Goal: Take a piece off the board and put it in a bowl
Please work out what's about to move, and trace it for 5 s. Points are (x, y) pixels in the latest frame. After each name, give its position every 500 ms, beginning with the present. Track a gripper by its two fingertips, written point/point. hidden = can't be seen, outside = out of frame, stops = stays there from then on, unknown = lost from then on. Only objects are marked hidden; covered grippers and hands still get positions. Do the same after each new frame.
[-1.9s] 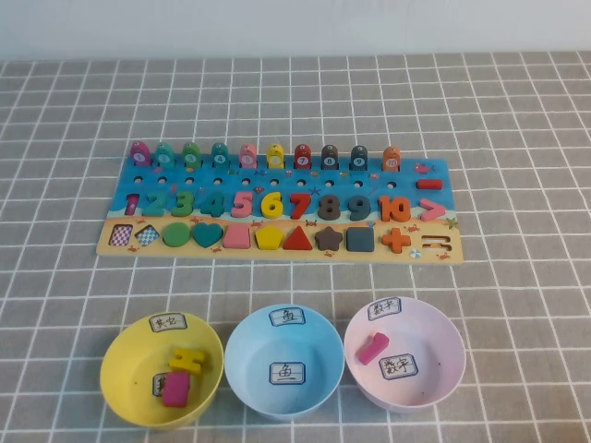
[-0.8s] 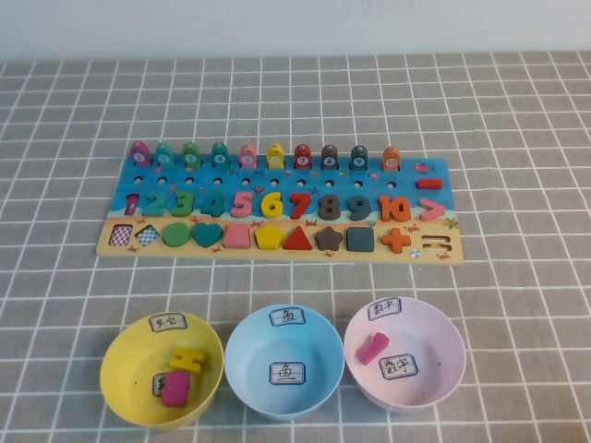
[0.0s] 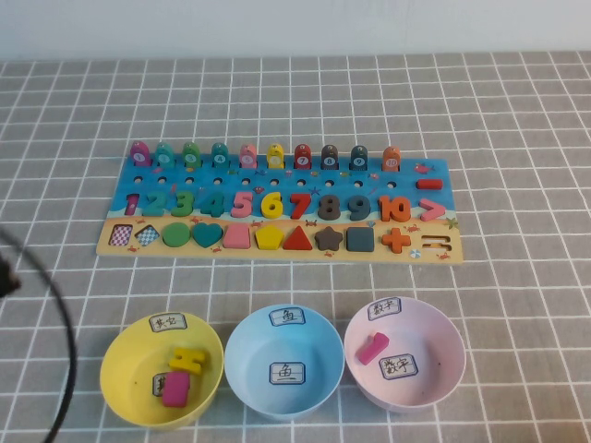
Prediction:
robot's left gripper: outside (61, 153)/(61, 153) (112, 115)/(113, 115) (126, 149)/(126, 149) (131, 123)/(141, 123) (125, 116)/(148, 117) (125, 140)/(147, 141) (126, 138)/(148, 139) (126, 138)/(148, 139) (129, 150)/(150, 151) (130, 149)/(150, 150)

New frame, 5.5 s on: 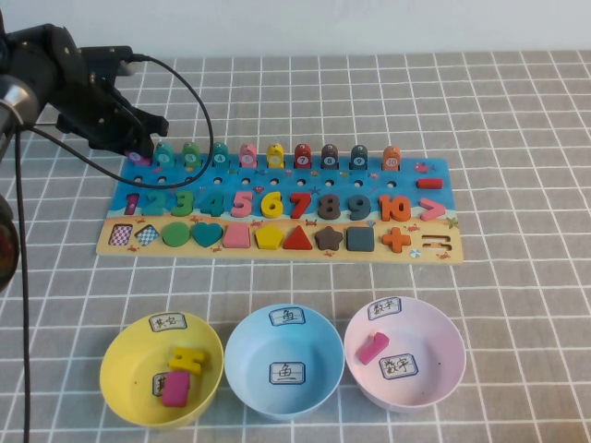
magenta fish piece: (139, 154) (139, 154) (137, 153) (123, 143) (80, 61) (89, 129) hidden hidden (278, 362) (280, 365) (276, 360)
robot's left gripper: (134, 150)/(148, 151) (134, 151)/(147, 151) (134, 148)/(146, 148) (126, 150)/(139, 151) (80, 48)/(97, 49) (62, 89)/(82, 92) (171, 250)/(189, 259) (254, 329)/(271, 337) (271, 341)/(289, 345) (273, 354)/(294, 359) (262, 352)/(297, 362)

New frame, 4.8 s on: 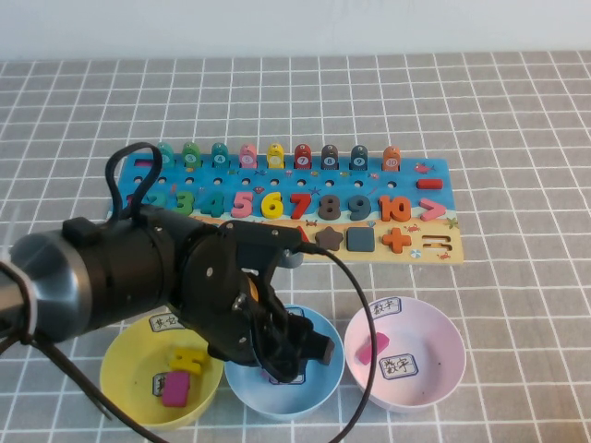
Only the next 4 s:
robot's left gripper: (266, 355)/(299, 364) (250, 343)/(264, 350) (195, 355)/(195, 355) (164, 382)/(164, 383) (160, 345)/(160, 345) (111, 333)/(112, 333) outside (6, 422)/(7, 422) (7, 426)/(8, 426)

